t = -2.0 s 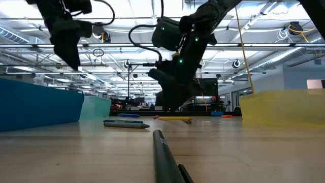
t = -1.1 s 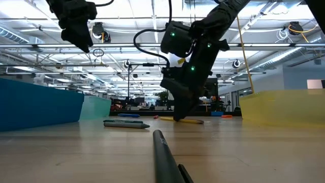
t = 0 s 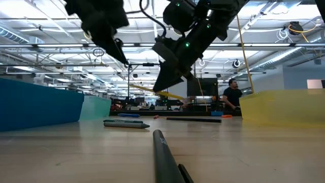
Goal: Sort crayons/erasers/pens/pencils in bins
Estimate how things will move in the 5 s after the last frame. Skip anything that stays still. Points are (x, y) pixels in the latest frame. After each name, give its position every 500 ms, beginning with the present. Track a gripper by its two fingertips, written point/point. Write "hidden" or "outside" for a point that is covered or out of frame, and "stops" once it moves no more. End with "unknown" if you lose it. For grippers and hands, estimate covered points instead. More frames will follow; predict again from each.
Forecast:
yellow pencil: (156, 91) (160, 80) (135, 74) (109, 68) (55, 57) (10, 67) hidden hidden hidden hidden hidden
black pencil: (194, 119) (194, 119) (194, 119) (194, 119) (194, 119) (194, 119) (194, 119) (195, 119) (195, 119) (194, 119) (189, 70)
robot's left gripper: (126, 63)/(121, 58) (142, 77)/(138, 75) (138, 82)/(138, 82) (114, 72)/(114, 72) (31, 51)/(31, 51) outside outside outside/(7, 74) (3, 64)/(18, 58) (23, 61)/(33, 54) (85, 48)/(91, 38)
robot's right gripper: (155, 91)/(155, 91) (154, 79)/(154, 79) (149, 74)/(149, 74) (160, 59)/(163, 60) (192, 98)/(194, 97) (203, 110)/(207, 108) (189, 103)/(194, 102) (167, 113)/(173, 112) (168, 122)/(173, 121) (173, 127)/(174, 127) (162, 74)/(162, 74)

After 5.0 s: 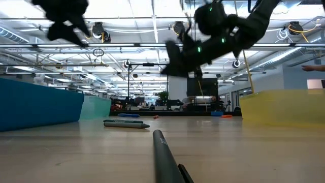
black pencil: (189, 70) (183, 39) (177, 14) (173, 8) (171, 6) (166, 6) (160, 7) (142, 7) (82, 15) (36, 2) hidden
robot's left gripper: (85, 48)/(91, 38) (155, 19)/(156, 5) (174, 24)/(174, 8) (187, 15)/(187, 0) (186, 7)/outside (185, 2)/(185, 0) (182, 6)/(182, 5) (148, 13)/(148, 13) (72, 26)/(72, 25) (22, 5)/(22, 4) outside
robot's right gripper: (162, 74)/(162, 74) (169, 14)/(169, 15) (169, 7)/(169, 8) outside outside outside outside outside (183, 2)/(187, 8) (169, 36)/(171, 40) (157, 66)/(158, 67)

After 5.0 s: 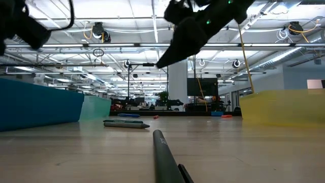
dark blue crayon: (127, 122) (129, 122) (132, 122) (146, 118) (259, 10) hidden hidden hidden hidden hidden hidden
gray crayon: (126, 125) (126, 125) (126, 125) (126, 125) (126, 125) (126, 125) (126, 125) (126, 125) (126, 125) (125, 125) (141, 112)
dark green crayon: (121, 121) (122, 122) (123, 122) (112, 124) stops
robot's left gripper: outside outside outside (62, 47)/(63, 44) (80, 43)/(83, 39) (79, 44)/(83, 40) (73, 43)/(77, 38) (80, 42)/(82, 38) (82, 40)/(84, 35) (83, 40)/(86, 35) (106, 14)/(108, 7)
robot's right gripper: (157, 66)/(158, 67) (131, 111)/(138, 109) (143, 129)/(145, 128) (152, 117)/(153, 117) outside outside outside (125, 55)/(126, 58) (133, 119)/(141, 113) (135, 141)/(138, 139) (140, 112)/(140, 112)

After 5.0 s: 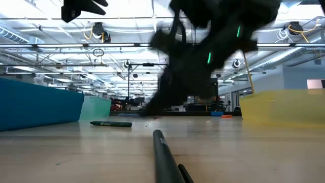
dark green crayon: (111, 124) (111, 124) (111, 124) (111, 124) (111, 124) (111, 124) (111, 124) (146, 92) hidden hidden hidden
robot's left gripper: (106, 14)/(108, 7) outside (132, 8)/outside outside outside outside outside stops
robot's right gripper: (140, 112)/(140, 112) outside/(311, 1) outside outside (163, 65)/(155, 62) (99, 106)/(108, 104) (123, 134)/(126, 131) (144, 118)/(144, 118) (295, 17)/(292, 18) outside outside

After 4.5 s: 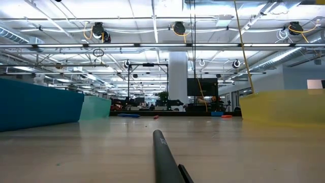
red crayon: (156, 117) (156, 117) (156, 117) (156, 117) (161, 117) (166, 117) (168, 117) (165, 104) (203, 59) (291, 10) hidden
robot's right gripper: outside outside (226, 22)/(212, 27) (132, 71)/(141, 72) (154, 110)/(164, 110) (164, 117)/(171, 117) (168, 119)/(174, 119) (171, 119)/(171, 119) (164, 50)/(165, 50) outside outside

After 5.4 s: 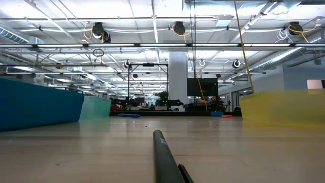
robot's left gripper: outside outside (102, 0)/outside (117, 39)/(122, 33) (126, 46)/(131, 41) (122, 46)/(127, 41) (121, 41)/(126, 35) (121, 42)/(126, 36) (122, 41)/(127, 36) stops
robot's right gripper: outside (243, 16)/(254, 25) (198, 53)/(204, 56) (216, 96)/(223, 97) (210, 103)/(224, 103) (222, 111)/(234, 112) (227, 112)/(237, 112) (225, 110)/(235, 111) (222, 113)/(232, 115) (218, 108)/(227, 109) (224, 110)/(233, 110)

